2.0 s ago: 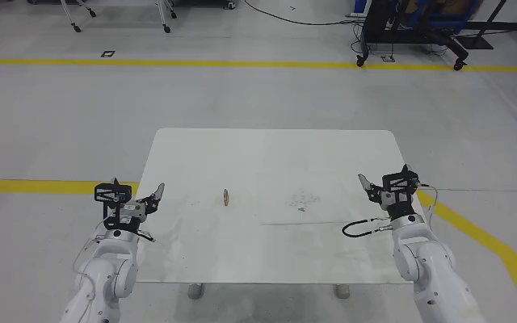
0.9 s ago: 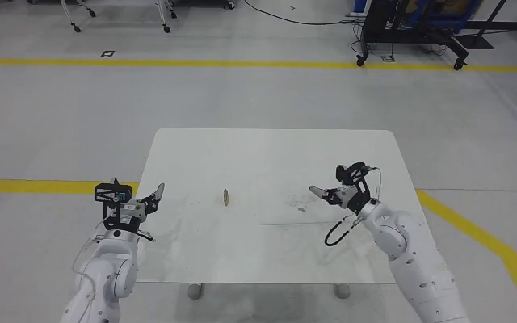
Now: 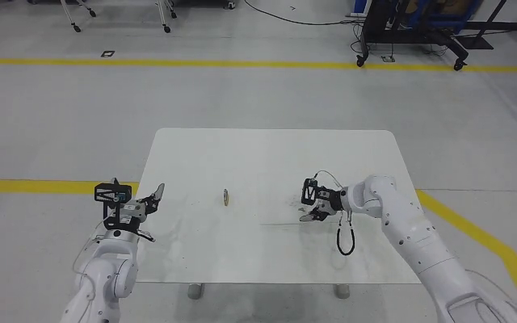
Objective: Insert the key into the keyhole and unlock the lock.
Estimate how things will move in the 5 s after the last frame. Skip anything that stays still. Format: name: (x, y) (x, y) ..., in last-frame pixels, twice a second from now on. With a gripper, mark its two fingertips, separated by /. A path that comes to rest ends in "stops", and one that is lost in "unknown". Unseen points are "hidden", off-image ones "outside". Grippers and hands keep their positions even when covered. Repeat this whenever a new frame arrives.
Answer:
small metal key: (302, 210) (302, 210) (296, 201) (290, 193) (284, 186) (281, 188) (281, 182) (279, 180) (284, 176) (280, 177) (273, 179)
robot's left gripper: (116, 180)/(169, 186) (117, 180)/(169, 186) (116, 180)/(169, 186) (117, 180)/(169, 186) (117, 180)/(169, 186) (117, 180)/(169, 186) (117, 180)/(169, 186) (170, 166)/(213, 189) (215, 161)/(237, 169) (244, 181)/(236, 171) (253, 182)/(250, 178)
robot's right gripper: (301, 223)/(306, 189) (301, 215)/(302, 202) (299, 210)/(299, 209) (288, 200)/(288, 200) (285, 182)/(285, 182) (284, 184)/(284, 184) (285, 170)/(285, 170) (283, 174)/(283, 174) (289, 170)/(289, 170) (281, 170)/(281, 170) (272, 176)/(272, 176)

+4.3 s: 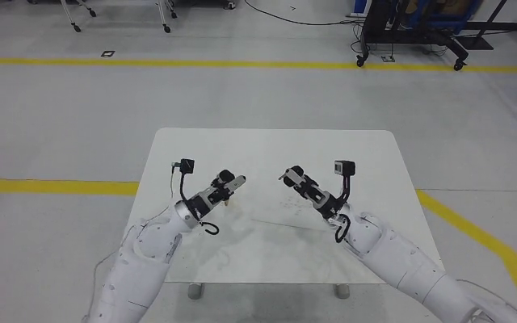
small metal key: (283, 176) (275, 178) (268, 181) (261, 183) (259, 184) (258, 182) (258, 185) (260, 197) (265, 205) (270, 213) (270, 213)
robot's left gripper: (233, 175)/(244, 179) (248, 182)/(239, 173) (257, 182)/(257, 181) (258, 185)/(259, 184) (259, 186)/(259, 186) (255, 180)/(256, 180) (254, 180)/(254, 180) (262, 201)/(262, 202) (270, 212)/(270, 212) (270, 214)/(270, 214) (267, 204)/(269, 206)
robot's right gripper: (286, 170)/(286, 170) (276, 174)/(276, 174) (267, 178)/(266, 178) (262, 180)/(262, 180) (260, 182)/(260, 182) (264, 181)/(264, 182) (260, 193)/(268, 189) (274, 202)/(283, 188) (272, 211)/(276, 202) (272, 211)/(272, 210) (272, 212)/(272, 212)

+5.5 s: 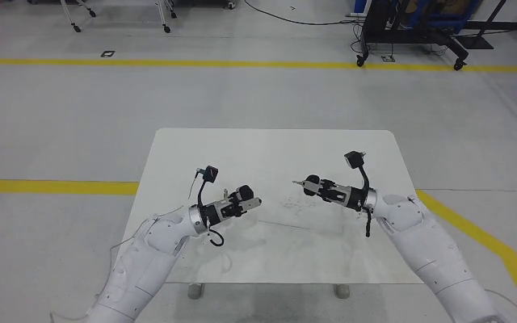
brass padlock: (226, 197) (226, 197) (226, 197) (226, 197) (228, 196) (230, 190) (232, 188) (233, 192) stops
robot's left gripper: (252, 193)/(259, 203) (215, 179)/(249, 199) (221, 185)/(241, 194) (220, 189)/(236, 195) (223, 192)/(234, 196) (225, 194)/(226, 194) (229, 183)/(229, 184) (226, 179)/(227, 179) (235, 192)/(236, 193) stops

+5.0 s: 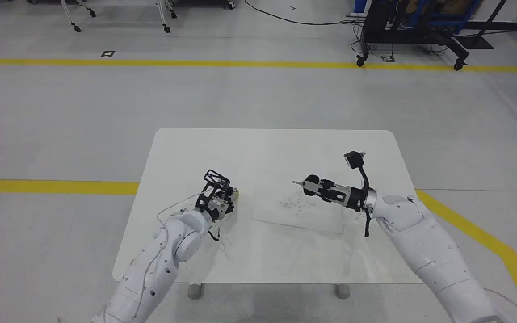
small metal key: (299, 182) (299, 182) (299, 182) (299, 182) (278, 184) (277, 166) (268, 176) (281, 158) (276, 163) (271, 167) (265, 169)
brass padlock: (234, 195) (235, 195) (233, 195) (233, 185) (254, 191) (268, 179) (264, 174) (265, 178) (259, 176) (255, 177) (258, 184)
robot's left gripper: (234, 192)/(235, 193) (231, 189)/(241, 195) (234, 191)/(234, 191) (234, 179)/(235, 179) (254, 184)/(254, 184) (266, 171)/(266, 170) (263, 165)/(263, 165) (264, 169)/(263, 169) (262, 165)/(261, 164) (255, 170)/(255, 169) (259, 176)/(259, 175)
robot's right gripper: (302, 183)/(302, 183) (302, 183)/(302, 183) (302, 183)/(302, 183) (302, 183)/(302, 183) (282, 184)/(282, 184) (282, 167)/(282, 167) (271, 176)/(271, 176) (286, 158)/(286, 158) (271, 171)/(271, 171) (277, 167)/(277, 167) (267, 170)/(267, 170)

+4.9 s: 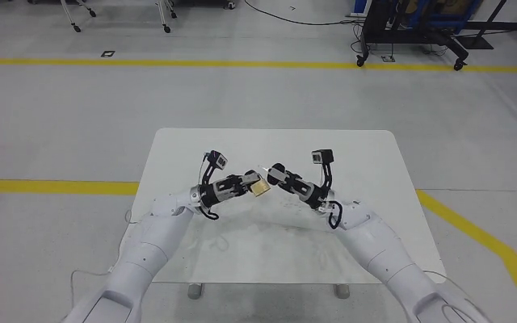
small metal key: (265, 169) (265, 170) (267, 173) (273, 179) (272, 180) (272, 180) (273, 177) stops
brass padlock: (258, 185) (254, 183) (253, 178) (260, 169) (260, 167) (264, 166) (263, 166) (264, 166) (263, 166) (257, 163) (251, 160)
robot's left gripper: (259, 177)/(259, 176) (257, 173)/(257, 173) (254, 170)/(254, 170) (265, 162)/(265, 161) (262, 158)/(261, 158) (264, 157)/(264, 157) (264, 157)/(264, 157) (265, 158)/(265, 157) (267, 159)/(267, 158) (258, 152)/(258, 151) (254, 150)/(254, 149)
robot's right gripper: (269, 169)/(269, 169) (268, 171)/(268, 171) (270, 173)/(269, 173) (279, 179)/(278, 180) (276, 180)/(276, 181) (276, 179)/(276, 179) (276, 178)/(276, 178) (276, 179)/(276, 179) (273, 180)/(273, 181) (275, 177)/(275, 177) (276, 176)/(276, 176)

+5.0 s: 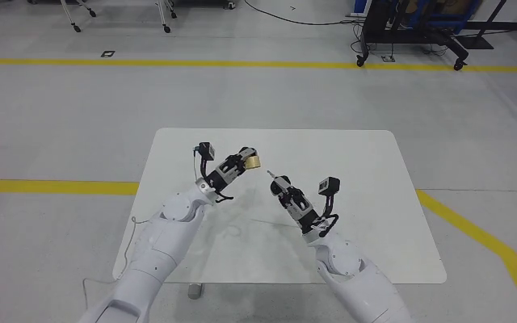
small metal key: (272, 175) (267, 175) (261, 174) (259, 174) (263, 173) (265, 171) (267, 167) (272, 161) (284, 158) (280, 164) (276, 171)
brass padlock: (251, 160) (253, 160) (254, 160) (254, 160) (255, 162) (258, 166) (260, 167) stops
robot's left gripper: (254, 150)/(254, 149) (254, 148)/(254, 148) (257, 149)/(257, 149) (257, 149)/(257, 149) (257, 150)/(257, 150) (263, 156)/(263, 155) (266, 158)/(266, 157) (267, 158)/(267, 158) (262, 153)/(262, 153) stops
robot's right gripper: (276, 176)/(276, 176) (270, 177)/(270, 177) (264, 175)/(264, 176) (264, 174)/(264, 174) (260, 176)/(260, 176) (267, 171)/(267, 171) (269, 169)/(269, 169) (277, 163)/(277, 163) (288, 160)/(288, 160) (279, 175)/(279, 175) (278, 175)/(278, 175)

